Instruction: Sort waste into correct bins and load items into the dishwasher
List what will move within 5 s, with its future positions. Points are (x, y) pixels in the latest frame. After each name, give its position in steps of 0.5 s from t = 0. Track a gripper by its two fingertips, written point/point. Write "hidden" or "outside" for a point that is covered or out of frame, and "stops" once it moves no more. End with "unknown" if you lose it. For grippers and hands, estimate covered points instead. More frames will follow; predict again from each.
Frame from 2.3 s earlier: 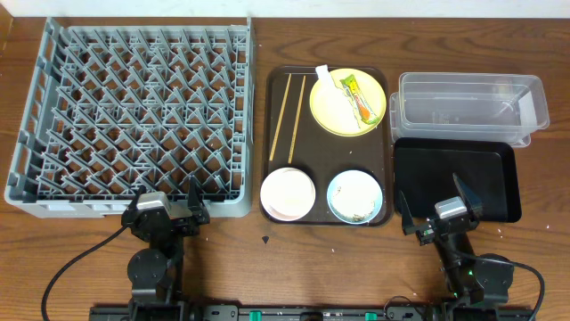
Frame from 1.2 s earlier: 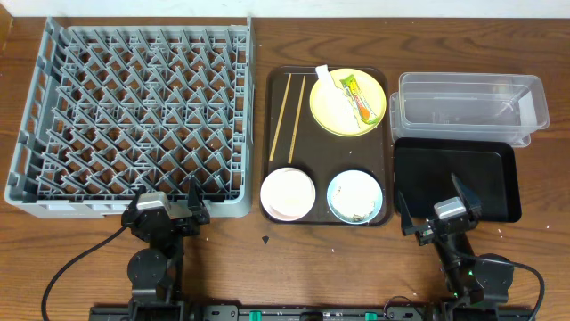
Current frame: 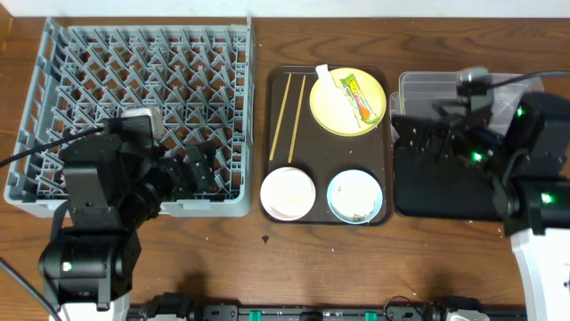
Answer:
white crumpled napkin: (335, 94) (335, 94) (333, 93) (349, 94) (395, 101) (433, 107) (441, 111) stops
green and orange snack wrapper: (359, 99) (359, 99) (359, 99) hidden hidden (355, 99) (355, 99) hidden hidden (428, 100) (435, 117)
robot's right gripper: (391, 116)/(429, 102) (326, 85)/(360, 75) (330, 109)/(347, 103) (339, 108)/(339, 108) (420, 89)/(420, 89) (420, 68)/(444, 80) (346, 77)/(364, 75) (338, 98)/(357, 92) (353, 104)/(353, 104) (427, 80)/(427, 80) (435, 86)/(453, 100)

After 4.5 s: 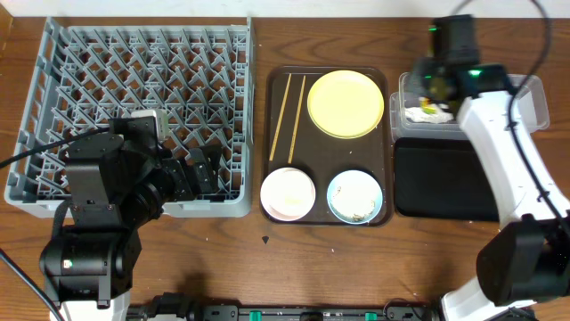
green and orange snack wrapper: (428, 100) (435, 117) (435, 125) (435, 125) (435, 125) hidden hidden hidden hidden hidden hidden
white cup: (288, 193) (288, 193) (288, 193) (288, 193) (296, 181) (294, 159) (286, 153) (275, 158) (263, 163) (226, 158) (185, 154)
robot's left gripper: (175, 134)/(221, 136) (175, 134)/(221, 136) (175, 134)/(221, 136) (176, 137)/(221, 138) (178, 139)/(223, 141) (216, 121)/(250, 128) (252, 133)/(266, 148) (261, 151)/(264, 165) (261, 153)/(263, 164) (252, 142)/(262, 150) (159, 151)/(190, 142)
robot's right gripper: (427, 80)/(427, 80) (435, 86)/(453, 100) (345, 113)/(368, 111) (295, 184)/(308, 177) (311, 177)/(311, 177) (319, 132)/(319, 132) (286, 151)/(286, 151) (275, 142)/(275, 142) (261, 148)/(261, 148) (282, 124)/(289, 112) (309, 150)/(324, 141)

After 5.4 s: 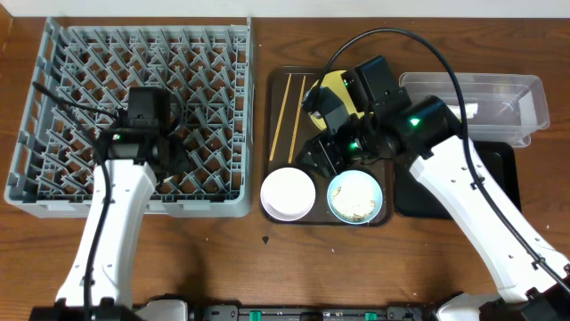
white cup: (166, 171) (166, 180) stops
light blue bowl: (354, 197) (354, 197) (354, 197) (354, 197) (354, 197) (359, 196) (378, 185) (405, 181) (426, 175) (446, 168) (457, 163)
rice and food scraps: (354, 199) (354, 199) (354, 199) hidden hidden (360, 198) (384, 189) (414, 187) (435, 190) (454, 193) (465, 193)
black rectangular bin tray: (457, 180) (457, 180) (457, 180) (457, 180) (457, 180) (457, 180) (463, 180) (476, 180) (480, 180) stops
robot's left gripper: (148, 159)/(177, 150) (141, 166)/(179, 150) (159, 152)/(199, 143) (159, 160)/(206, 155) stops
robot's right gripper: (299, 161)/(314, 149) (300, 162)/(315, 151) (328, 180)/(346, 174) (328, 200)/(338, 198) (335, 206)/(340, 204) (340, 202)/(340, 202) (357, 179)/(357, 179) (395, 171)/(395, 171) (429, 155)/(429, 155) (468, 147)/(468, 147) (460, 154)/(460, 154)

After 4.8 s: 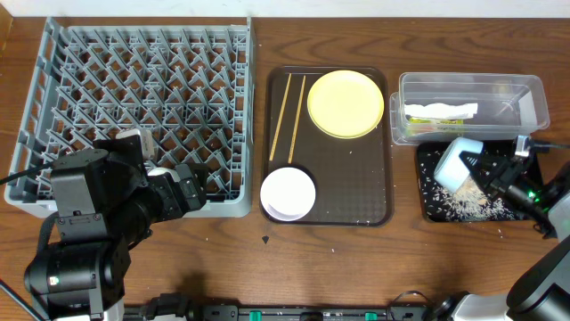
light blue bowl: (458, 164) (456, 164) (454, 168) (450, 167) (439, 166) (406, 173) (373, 180) (363, 180) stops
rice and food scraps: (466, 194) (465, 193) (465, 193) (465, 193) (465, 192) (468, 189) (471, 185) stops
robot's left gripper: (159, 160)/(206, 155) (159, 160)/(206, 155) (159, 160)/(206, 155) (159, 160)/(206, 155) (159, 160)/(206, 155) (159, 160)/(206, 155) (163, 157)/(208, 152) (233, 115)/(272, 122) (279, 112)/(300, 118) (292, 128)/(304, 131) (301, 133)/(303, 134)
robot's right gripper: (462, 153)/(462, 153) (460, 153)/(460, 153) (460, 157)/(460, 157) (453, 155)/(453, 155) (437, 155)/(437, 155) (358, 169)/(358, 169) (338, 184)/(356, 178) (382, 127)/(403, 127) (382, 138)/(403, 139) stops

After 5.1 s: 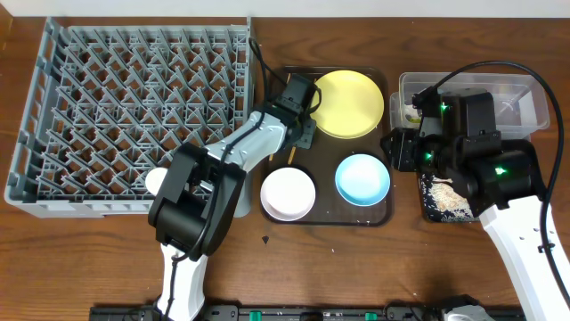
wooden chopstick: (300, 120) (280, 102) (235, 94) (234, 113) (233, 121) stops
wooden chopstick: (280, 117) (280, 117) (280, 117) (280, 117) (280, 117) (280, 117) (288, 120) (288, 108) (257, 102) (241, 119) (241, 128)
robot's left gripper: (303, 134)/(304, 134) (283, 99)/(285, 99) (239, 105)/(241, 105) (238, 112)/(250, 113) (273, 107)/(288, 111) (277, 119)/(290, 124) (291, 125)/(295, 127) (295, 127)/(297, 127) (249, 102)/(251, 103) (233, 119)/(246, 121) (270, 124)/(289, 129)

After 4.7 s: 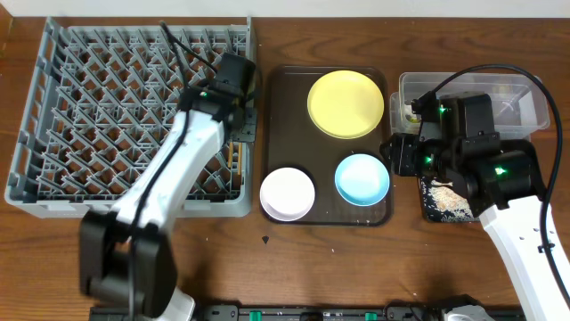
light blue bowl: (362, 179) (362, 179) (362, 179) (362, 183) (302, 140) (196, 113) (178, 109) (183, 110) (178, 109) (177, 109) (186, 116)
robot's left gripper: (233, 119)/(250, 123) (297, 142)/(314, 149) (336, 172)/(352, 178) (345, 182)/(346, 183) (287, 130)/(288, 130) (168, 104)/(169, 104) (162, 102)/(163, 102) (171, 105)/(172, 105) (162, 103)/(163, 103) (166, 107)/(167, 108) (191, 110)/(203, 114)

